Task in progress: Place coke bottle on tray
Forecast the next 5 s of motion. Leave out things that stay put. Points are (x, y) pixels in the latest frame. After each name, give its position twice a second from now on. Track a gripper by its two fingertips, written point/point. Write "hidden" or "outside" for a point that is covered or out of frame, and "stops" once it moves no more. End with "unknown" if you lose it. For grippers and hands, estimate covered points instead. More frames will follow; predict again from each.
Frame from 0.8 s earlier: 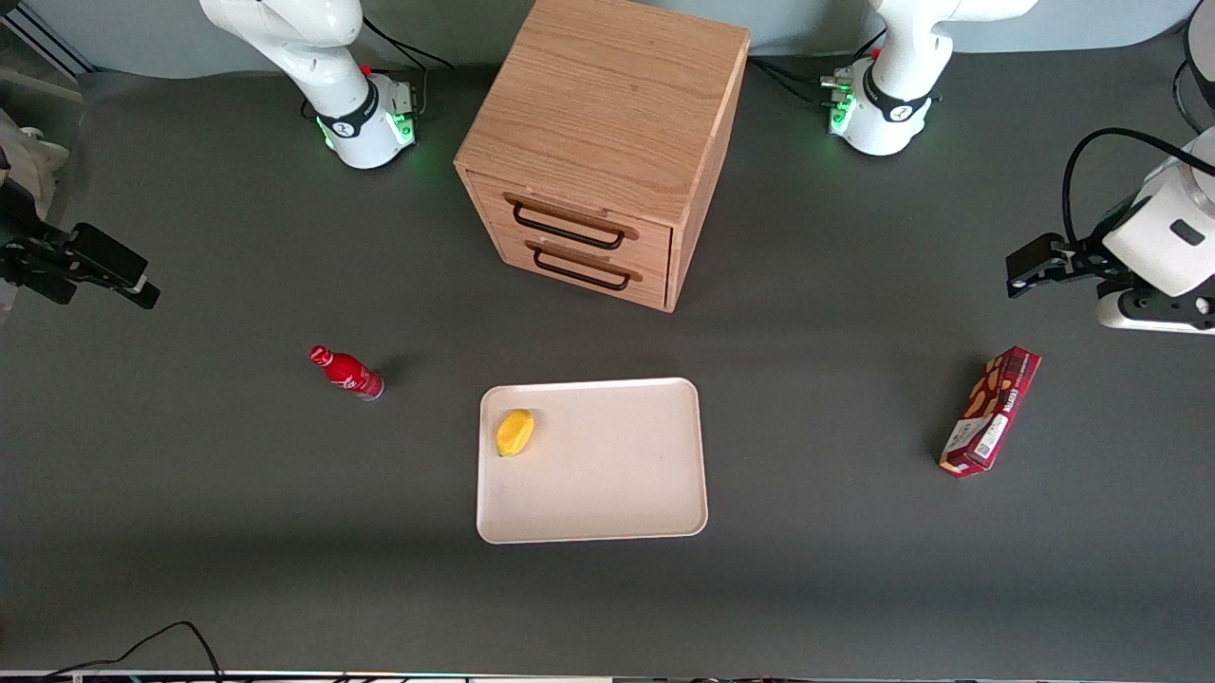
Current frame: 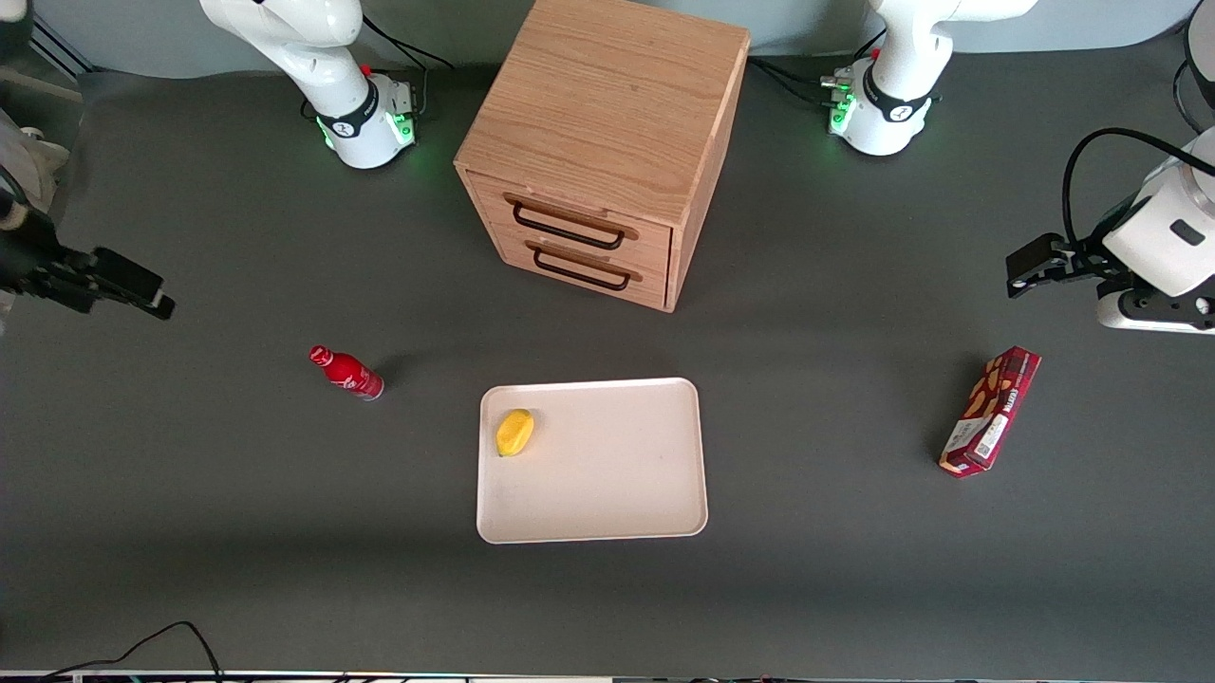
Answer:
red coke bottle: (347, 374) (347, 374) (347, 374) (347, 374) (347, 374) (350, 377) (304, 382) (314, 403) (387, 438) (460, 473) (501, 491)
gripper: (98, 307)/(170, 313) (219, 389)/(276, 395) (280, 387)/(332, 391) (294, 365)/(343, 370) (307, 360)/(353, 365) (325, 363)/(342, 365) (260, 364)/(280, 366) (279, 371)/(303, 369) (414, 438)/(434, 440) (455, 467)/(473, 469) (471, 481)/(488, 484)

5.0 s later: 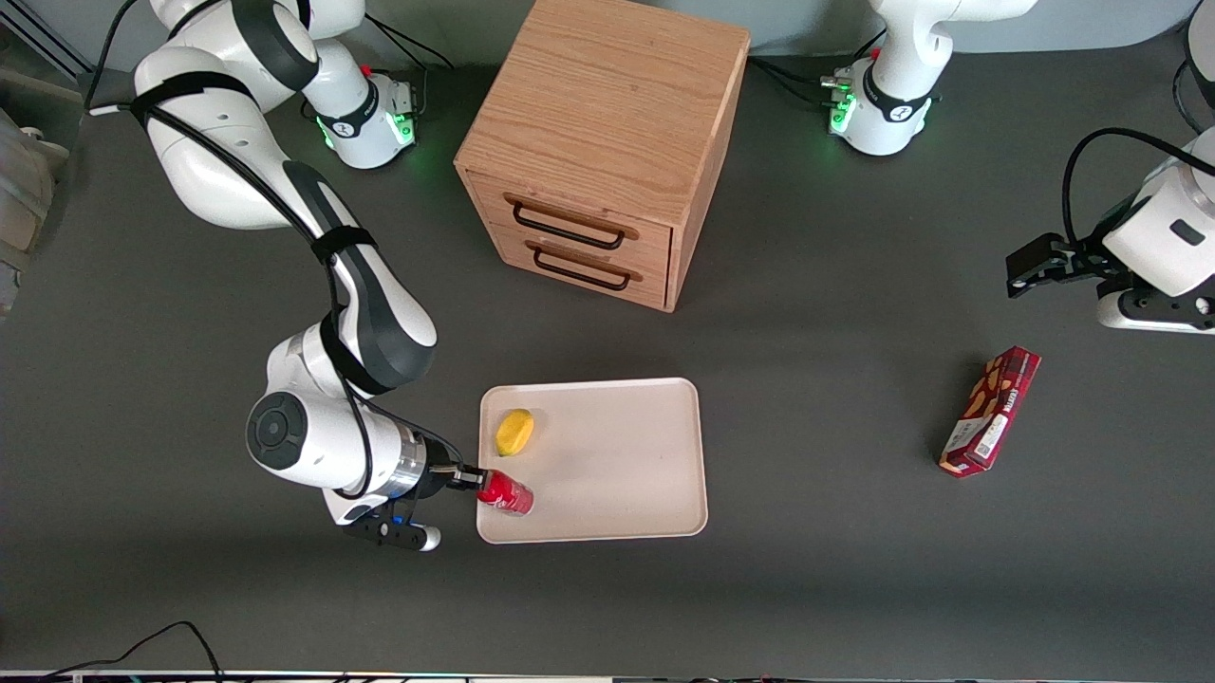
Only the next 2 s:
gripper: (471, 481)/(488, 484) (468, 483)/(490, 487) (430, 504)/(484, 514) (303, 417)/(369, 424) (157, 326)/(233, 330)

